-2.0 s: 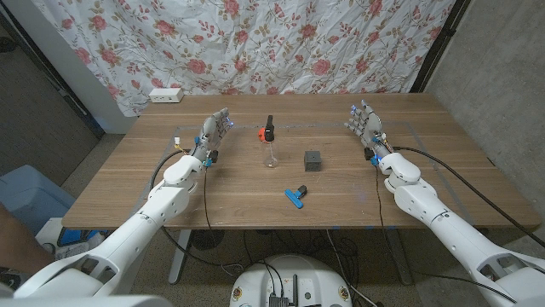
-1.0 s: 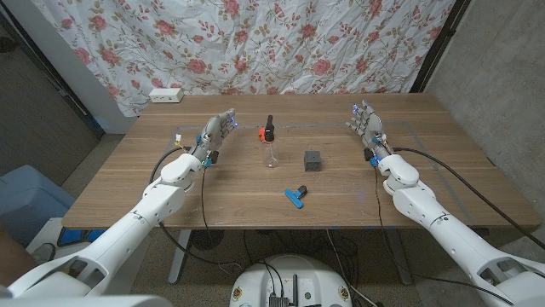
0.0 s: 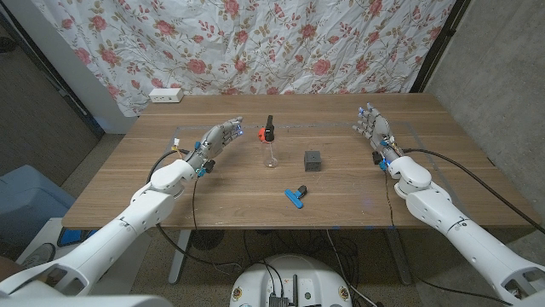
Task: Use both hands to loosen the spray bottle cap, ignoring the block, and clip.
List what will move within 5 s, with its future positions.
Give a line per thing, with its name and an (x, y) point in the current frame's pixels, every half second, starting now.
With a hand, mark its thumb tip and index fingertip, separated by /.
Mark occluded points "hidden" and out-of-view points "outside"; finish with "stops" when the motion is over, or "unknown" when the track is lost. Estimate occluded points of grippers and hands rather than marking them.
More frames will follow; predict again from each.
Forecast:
left hand: (241, 119)/(241, 128) (244, 121)/(243, 130) (247, 124)/(245, 133) (253, 133)/(253, 133) (259, 143)/(260, 132) (262, 150)/(265, 135) (267, 152)/(269, 137) (271, 153)/(274, 138) (274, 154)/(279, 140) (277, 156)/(283, 143) (278, 153)/(284, 141)

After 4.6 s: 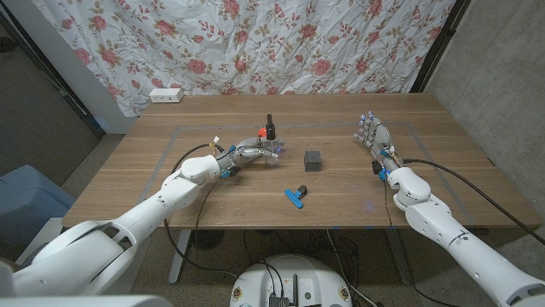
clear spray bottle with black trigger cap: (272, 143) (273, 140) (274, 137) (276, 133) (278, 130) (279, 129) (279, 128) (281, 128) (283, 128) stops
left hand: (278, 156)/(284, 143) (278, 152)/(284, 140) (278, 149)/(284, 137) (278, 145)/(284, 133) (279, 142)/(286, 131) (278, 141)/(287, 130) (277, 141)/(287, 130) (278, 141)/(288, 130) (280, 141)/(290, 130) stops
right hand: (370, 113)/(363, 117) (371, 111)/(363, 115) (372, 109)/(364, 114) (372, 105)/(365, 110) (367, 101)/(362, 104) (357, 98)/(357, 98) (347, 96)/(351, 92) (337, 96)/(344, 88) (327, 96)/(336, 86) (319, 98)/(327, 87) (310, 99)/(319, 88)

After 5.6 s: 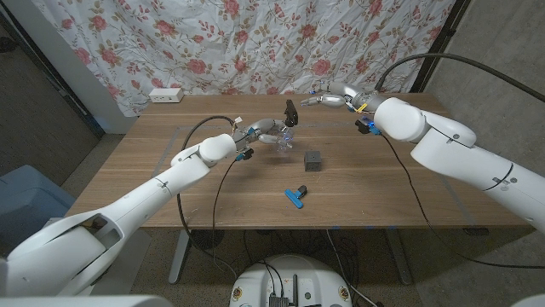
right hand: (301, 103)/(312, 92) (295, 107)/(306, 96) (291, 111)/(302, 100) (289, 114)/(300, 104) (289, 119)/(298, 107) (290, 123)/(297, 109) (291, 124)/(298, 109) (294, 124)/(299, 109) stops

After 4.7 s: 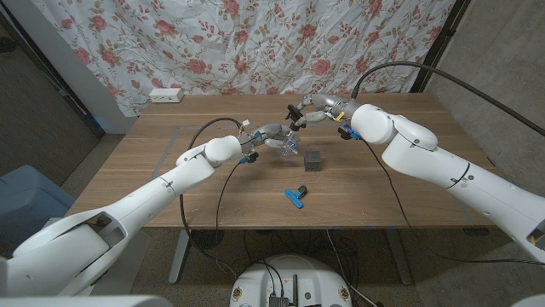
right hand: (295, 124)/(297, 108) (296, 123)/(296, 109) (297, 123)/(295, 110) (299, 122)/(295, 111) (302, 120)/(294, 112) (303, 120)/(293, 114) (305, 117)/(295, 115) stops

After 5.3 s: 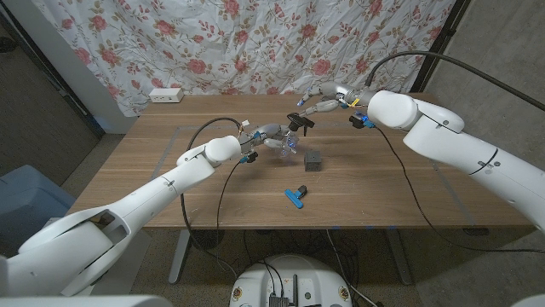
right hand: (301, 115)/(299, 104) (298, 119)/(298, 107) (297, 121)/(296, 111) stops

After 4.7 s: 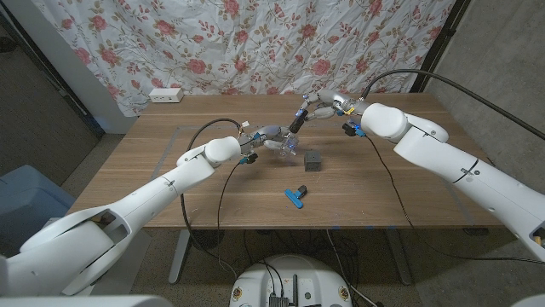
right hand: (307, 118)/(298, 113) (307, 118)/(298, 113) (308, 116)/(299, 112) (308, 113)/(301, 107) (308, 107)/(305, 102) (308, 102)/(308, 100) (309, 96)/(311, 100) (304, 96)/(312, 103) (301, 99)/(309, 107) (299, 101)/(307, 109) (296, 101)/(305, 111)

